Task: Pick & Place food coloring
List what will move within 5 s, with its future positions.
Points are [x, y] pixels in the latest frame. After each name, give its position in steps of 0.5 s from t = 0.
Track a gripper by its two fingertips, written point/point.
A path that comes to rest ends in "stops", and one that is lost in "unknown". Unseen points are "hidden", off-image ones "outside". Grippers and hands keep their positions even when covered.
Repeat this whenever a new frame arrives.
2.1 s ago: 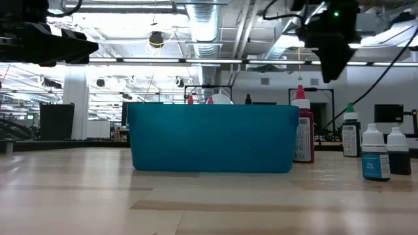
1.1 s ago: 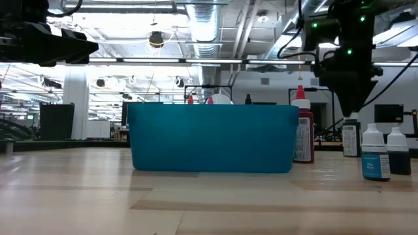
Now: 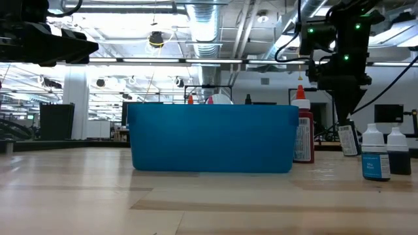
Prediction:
dark food coloring bottle with green tip: [347, 131] [324, 117] [302, 95] [277, 80] [252, 66] [239, 71] [227, 80] [230, 102] hidden hidden hidden
robot's right gripper: [340, 121]/[343, 120] [320, 106]/[322, 106] [301, 86]/[303, 87] [273, 71]/[273, 72] [251, 48]/[251, 50] [239, 47]/[238, 49] [228, 66]/[227, 67] [231, 91]/[230, 91] [230, 105]/[229, 104] stops

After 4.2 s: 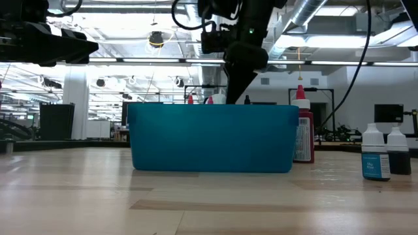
red food coloring bottle with red tip: [301, 127] [301, 127] [301, 127] [301, 127] [301, 127] [301, 127] [301, 127] [301, 127] [301, 127] [297, 126] [296, 119]
robot's right gripper: [229, 105]/[228, 104] [229, 106]/[229, 105] [229, 106]/[229, 104] [232, 90]/[232, 87] [270, 61]/[270, 61] [297, 47]/[303, 54] [303, 59]/[302, 65] [302, 73]/[297, 74] [308, 102]/[300, 101] [300, 115]/[292, 113] [297, 113]/[293, 113]

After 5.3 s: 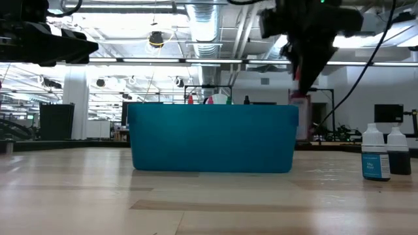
red food coloring bottle with red tip: [298, 106] [282, 70] [258, 67] [241, 81] [248, 106] [250, 124] [252, 128] stops
robot's right gripper: [300, 93]/[296, 93] [286, 53]/[283, 56] [262, 53]/[259, 57] [248, 68]/[245, 70] [251, 91]/[248, 92] [250, 109]/[247, 109] [254, 110]/[250, 109] [265, 91]/[261, 92] [306, 72]/[313, 73] [332, 60]/[342, 63] outside

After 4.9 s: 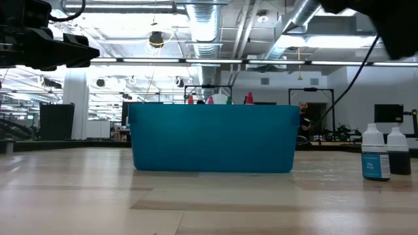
small dark bottle with white cap: hidden hidden hidden hidden hidden hidden [370, 73] [330, 63] [302, 67] [258, 64] [250, 87]
robot's right gripper: [398, 58]/[413, 56] outside outside outside outside outside [376, 82]/[379, 84] [326, 64]/[328, 67] [300, 67]/[301, 70] [258, 65]/[258, 66] [247, 85]/[247, 86]

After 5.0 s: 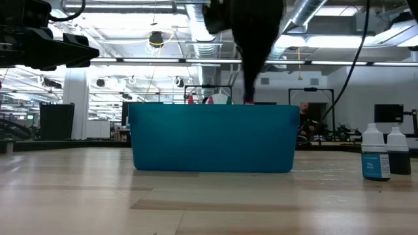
robot's right gripper: [247, 85]/[247, 86] [249, 120]/[249, 119] [256, 138]/[256, 137] [256, 139]/[256, 136] [255, 132]/[255, 130] [268, 91]/[267, 91] [315, 74]/[315, 74] [371, 85]/[379, 80] [403, 122]/[407, 120] [388, 141]/[392, 138] [391, 153]/[394, 150]

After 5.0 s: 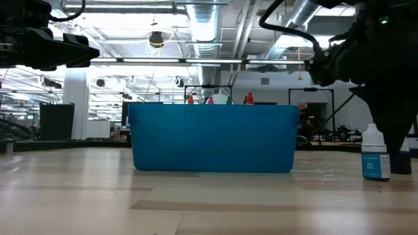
small dark bottle with white cap: [398, 151] [356, 124] [314, 96] [271, 74] [236, 99] hidden hidden hidden hidden hidden hidden
robot's right gripper: [391, 153]/[394, 150] [387, 145]/[387, 144] [328, 89]/[328, 90] [267, 74]/[267, 75] [231, 94]/[232, 95] [226, 121]/[227, 121] [222, 123]/[224, 122] [226, 131]/[228, 131] [224, 137]/[227, 136] stops

